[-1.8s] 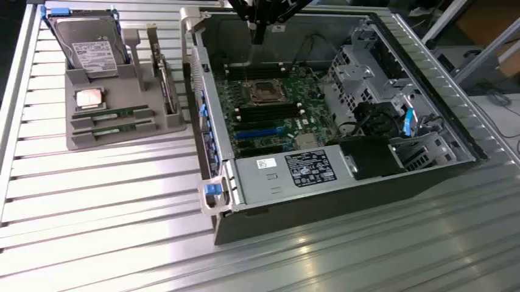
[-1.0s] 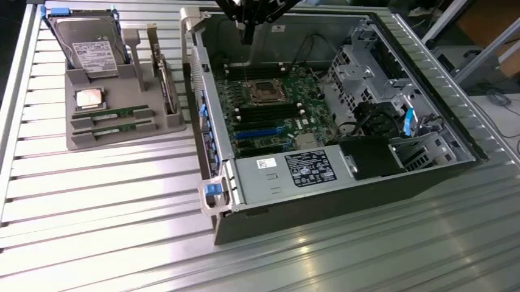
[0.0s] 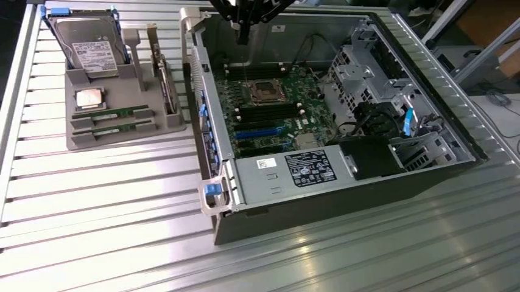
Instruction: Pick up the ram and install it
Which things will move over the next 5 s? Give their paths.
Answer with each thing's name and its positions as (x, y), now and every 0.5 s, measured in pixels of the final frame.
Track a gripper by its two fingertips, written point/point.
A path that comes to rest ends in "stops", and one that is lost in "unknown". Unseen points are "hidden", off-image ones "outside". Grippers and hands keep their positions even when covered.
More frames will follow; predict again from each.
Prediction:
black robot gripper: (241, 44)/(245, 44) (237, 44)/(242, 44) (234, 44)/(239, 44) (232, 44)/(237, 44) (229, 44)/(234, 44) (227, 44)/(232, 44) (223, 44)/(228, 44) (221, 44)/(226, 44) (219, 44)/(224, 44) (216, 44)/(221, 44) (213, 44)/(218, 44)

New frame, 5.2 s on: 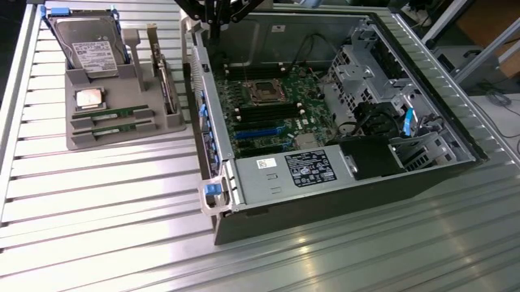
black robot gripper: (212, 45)/(217, 45) (211, 45)/(215, 45) (209, 45)/(214, 45) (207, 45)/(212, 45) (205, 45)/(210, 45) (203, 45)/(208, 45) (201, 45)/(206, 45) (199, 45)/(204, 45) (198, 45)/(203, 45) (196, 45)/(202, 45) (193, 45)/(198, 45)

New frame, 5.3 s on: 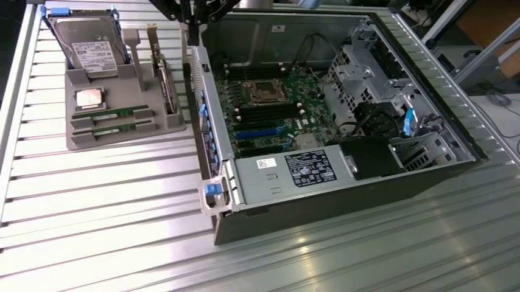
black robot gripper: (191, 45)/(196, 45) (187, 45)/(193, 45) (183, 45)/(189, 45) (181, 45)/(186, 45) (179, 45)/(184, 45) (177, 45)/(182, 45) (175, 45)/(180, 45) (172, 45)/(178, 45) stops

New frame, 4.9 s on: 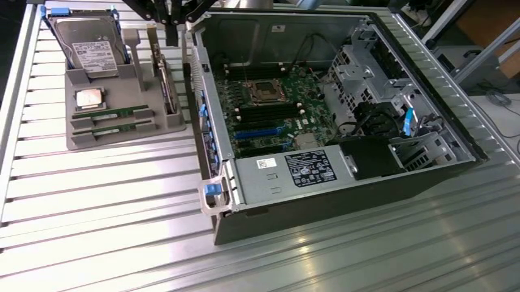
black robot gripper: (169, 46)/(175, 45) (168, 46)/(174, 45) (167, 46)/(173, 46) (166, 46)/(171, 46) (165, 46)/(171, 46) (164, 46)/(169, 46) (162, 46)/(168, 46) (160, 46)/(165, 46) (156, 46)/(161, 46) (150, 47)/(156, 46) (145, 47)/(149, 46)

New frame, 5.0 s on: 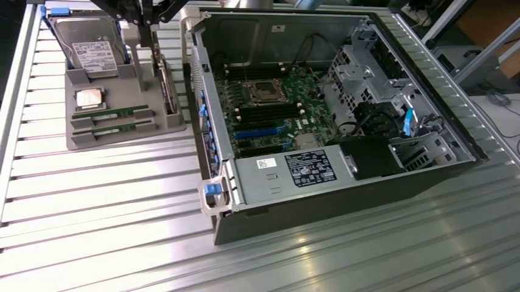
black robot gripper: (145, 47)/(149, 46) (141, 47)/(147, 47) (138, 47)/(144, 47) (136, 47)/(142, 47) (134, 47)/(140, 47) (132, 47)/(137, 47) (130, 47)/(136, 47) (129, 47)/(134, 47) (127, 47)/(132, 47) stops

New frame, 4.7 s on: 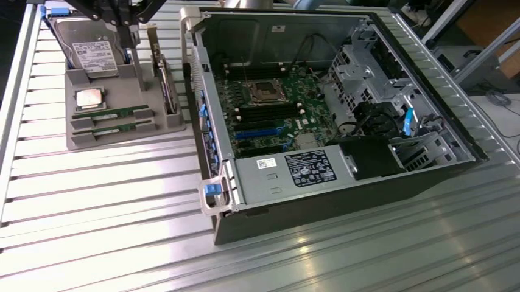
black robot gripper: (124, 48)/(130, 47) (123, 48)/(129, 47) (122, 48)/(128, 47) (120, 48)/(126, 47) (119, 48)/(125, 48) (117, 48)/(123, 48) (116, 48)/(121, 48) (113, 48)/(119, 48) stops

